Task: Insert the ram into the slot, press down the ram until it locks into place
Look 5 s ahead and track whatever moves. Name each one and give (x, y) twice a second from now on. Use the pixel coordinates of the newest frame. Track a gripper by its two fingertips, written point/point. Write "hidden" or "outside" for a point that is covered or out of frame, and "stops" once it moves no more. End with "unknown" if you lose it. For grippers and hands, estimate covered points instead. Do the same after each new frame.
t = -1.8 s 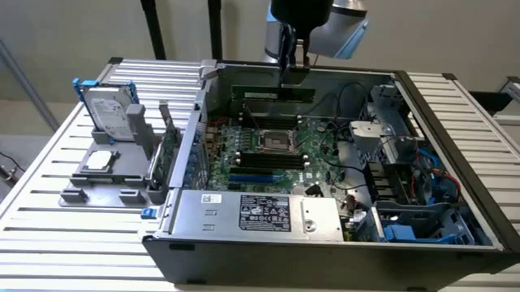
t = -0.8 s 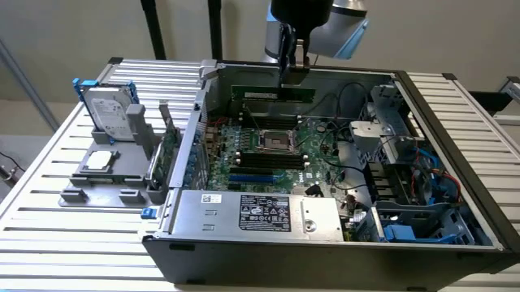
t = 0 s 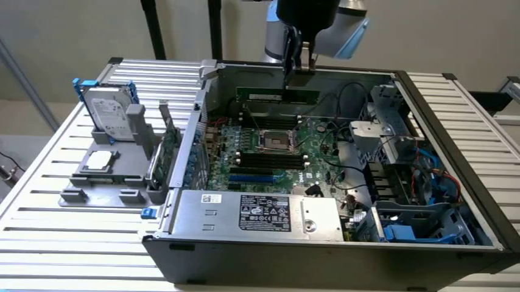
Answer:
green RAM stick: (278, 96) (279, 101) (279, 105) (278, 109) (278, 113) (278, 117) (278, 121) (278, 126) (278, 130) (279, 133) (279, 135)
black robot gripper: (288, 90)/(287, 88) (289, 95)/(288, 93) (289, 100)/(288, 97) (288, 104)/(287, 101) (288, 108)/(287, 106) (288, 113)/(287, 110) (288, 117)/(287, 115) (288, 122)/(287, 119) (288, 126)/(287, 123) (288, 129)/(288, 127) (288, 132)/(287, 130)

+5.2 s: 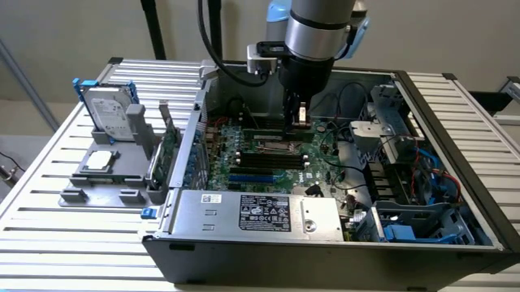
green RAM stick: (279, 136) (278, 139) (277, 142) (276, 146) (275, 149) (274, 152) (273, 154) stops
black robot gripper: (288, 133)/(287, 131) (286, 136)/(286, 134) (285, 140)/(284, 137) (285, 143)/(284, 140) (284, 146)/(283, 144) (283, 148)/(283, 146) (283, 150)/(282, 148) stops

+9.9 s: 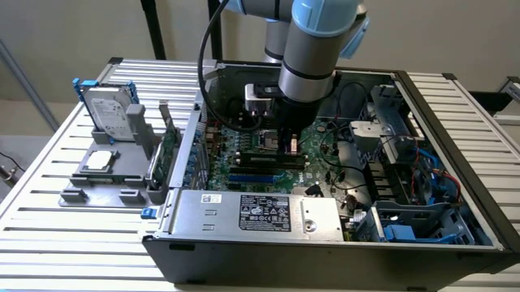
black robot gripper: (282, 157)/(281, 155) (282, 158)/(281, 155) (282, 159)/(281, 155) (281, 160)/(281, 155) (281, 160)/(280, 155) (280, 159)/(280, 153) (279, 157)/(278, 150) (277, 155)/(277, 146) (276, 153)/(276, 143) stops

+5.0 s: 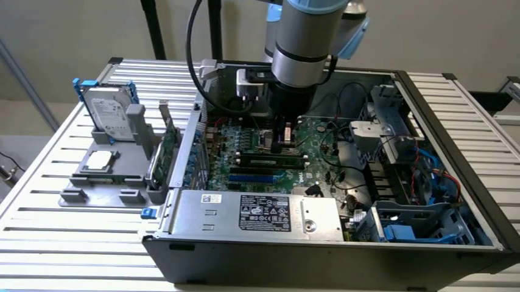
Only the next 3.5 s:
black robot gripper: (275, 152)/(275, 142) (275, 153)/(275, 145) (275, 154)/(275, 148) (274, 156)/(274, 152) (274, 156)/(274, 154) (275, 154)/(275, 152) (276, 152)/(276, 149) (278, 150)/(278, 147)

